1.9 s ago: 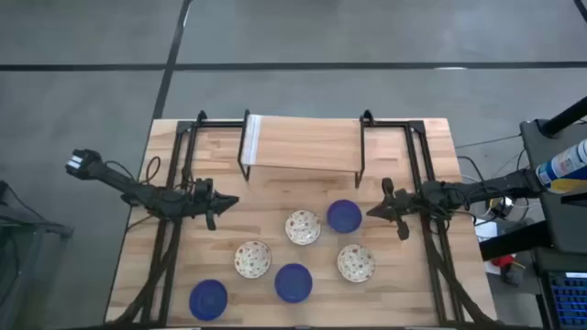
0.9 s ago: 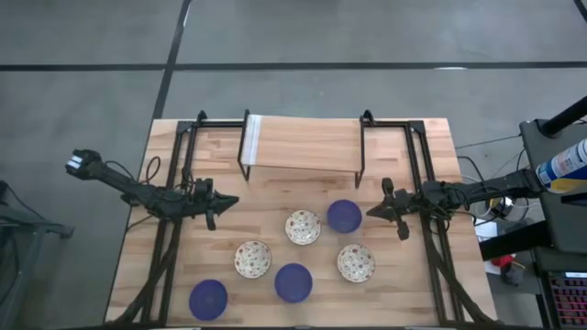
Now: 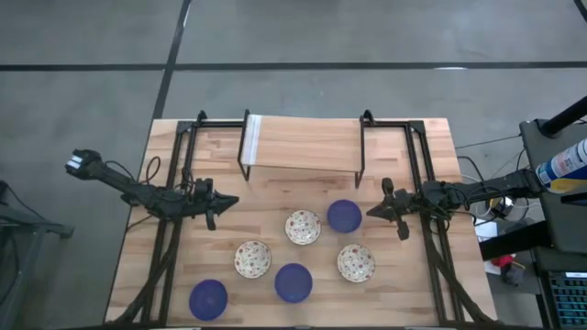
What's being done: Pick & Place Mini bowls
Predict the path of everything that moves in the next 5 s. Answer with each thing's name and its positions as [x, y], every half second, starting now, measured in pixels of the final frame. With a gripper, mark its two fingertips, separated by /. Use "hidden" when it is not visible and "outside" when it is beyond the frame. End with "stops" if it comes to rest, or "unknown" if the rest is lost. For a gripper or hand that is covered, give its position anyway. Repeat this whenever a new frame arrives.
robot's left gripper: [240, 201]/[240, 201] [240, 200]/[240, 200] [238, 191]/[238, 191] [241, 204]/[241, 204] [241, 211]/[241, 211] [241, 212]/[241, 212] [241, 218]/[240, 222] stops
robot's right gripper: [366, 215]/[366, 215] [366, 216]/[366, 216] [371, 234]/[371, 234] [364, 227]/[364, 227] [342, 235]/[342, 235] [332, 244]/[332, 244] [332, 241]/[333, 233] [335, 231]/[337, 224] [335, 232]/[337, 225] [336, 229]/[338, 222] [338, 228]/[339, 225]

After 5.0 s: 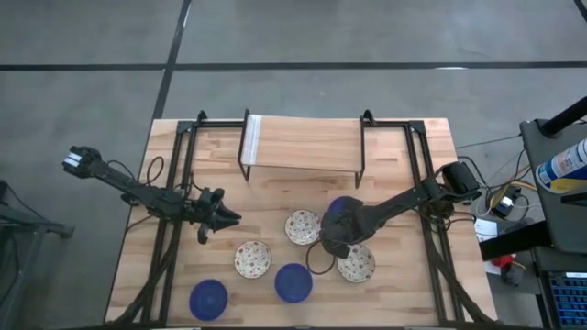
blue mini bowl: [344, 213] [337, 212] [331, 210] [331, 204] [332, 190] [330, 175] hidden hidden hidden hidden hidden
robot's right gripper: [338, 228]/[339, 225] [331, 228]/[331, 228] [327, 227]/[327, 227] [327, 221]/[327, 221] [329, 211]/[329, 211] [325, 188]/[325, 188] [325, 164]/[325, 163] [331, 155]/[331, 155] stops

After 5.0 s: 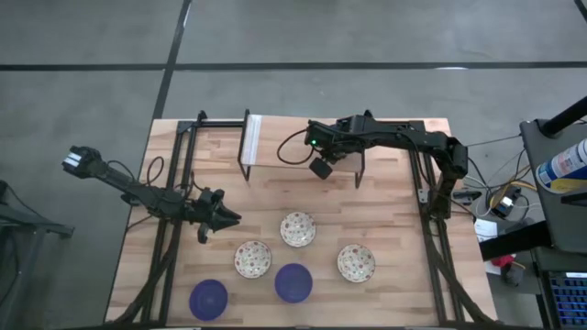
robot's right gripper: [327, 154]/[329, 152] [326, 153]/[329, 150] [318, 152]/[321, 148] [306, 182]/[307, 178] [297, 246]/[296, 242] [293, 288]/[291, 284] [282, 307]/[280, 303] [288, 308]/[287, 304] [290, 305]/[289, 301] [292, 303]/[292, 299] [293, 300]/[293, 300]

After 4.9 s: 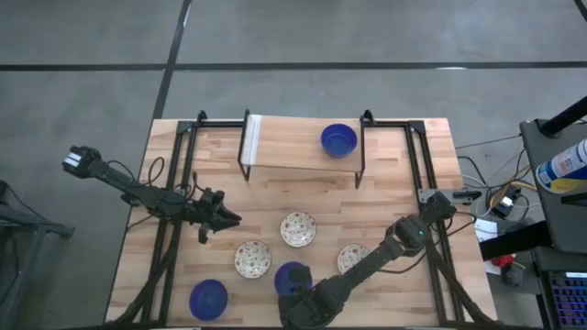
blue mini bowl: [293, 280] [293, 279] [297, 268] [304, 245] [313, 206] [318, 172] [323, 147] [332, 129] [337, 127] stops
robot's right gripper: [293, 301]/[293, 299] [294, 298]/[294, 298] [299, 289]/[299, 289] [304, 268]/[304, 268] [311, 226]/[311, 226] [312, 192]/[312, 192] [315, 162]/[315, 162] [321, 143]/[321, 143] [327, 141]/[328, 141] stops

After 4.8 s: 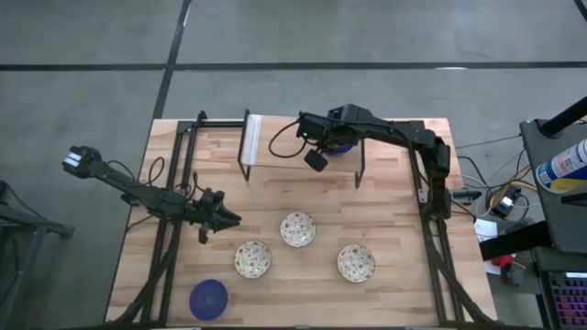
robot's left gripper: [241, 219]/[240, 223] [241, 219]/[240, 223] [241, 219]/[240, 223] [241, 219]/[240, 223] [241, 219]/[240, 223] [241, 219]/[240, 223] [241, 219]/[240, 223] [240, 224]/[238, 228] [232, 245]/[229, 248] [223, 274]/[221, 279] [209, 319]/[207, 325]
robot's right gripper: [326, 145]/[326, 145] [324, 144]/[324, 144] [322, 147]/[325, 143] [324, 150]/[326, 147] [327, 150]/[327, 150] [326, 150]/[327, 149] [326, 151]/[328, 147] [323, 156]/[326, 152] [319, 171]/[321, 167] [317, 176]/[319, 172] [317, 178]/[319, 173]

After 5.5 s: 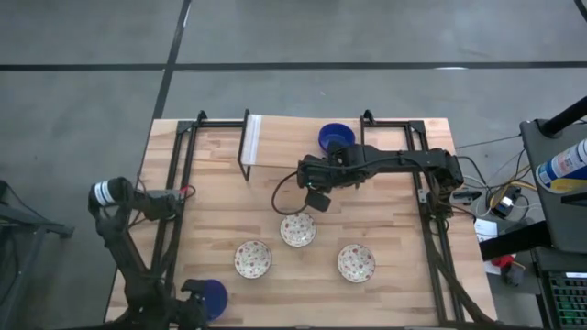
blue mini bowl: [208, 300] [209, 296] [211, 298] [210, 303] [215, 304] [218, 299] [231, 292] [248, 285] [258, 279] [263, 272] [266, 262]
robot's left gripper: [210, 320]/[208, 326] [210, 313]/[209, 319] [207, 319]/[207, 320] [204, 326]/[204, 326] [207, 327]/[207, 327] [208, 321]/[208, 321] [222, 313]/[222, 313] [236, 304]/[236, 304] [245, 293]/[245, 293] [246, 291]/[246, 291] [256, 276]/[252, 285]
robot's right gripper: [317, 179]/[319, 174] [317, 179]/[319, 174] [316, 189]/[317, 184] [292, 226]/[291, 221] [275, 253]/[273, 245] [273, 287]/[267, 275] [271, 285]/[266, 275] [273, 288]/[267, 278] [275, 291]/[269, 283] [275, 289]/[275, 288] [278, 266]/[278, 266]

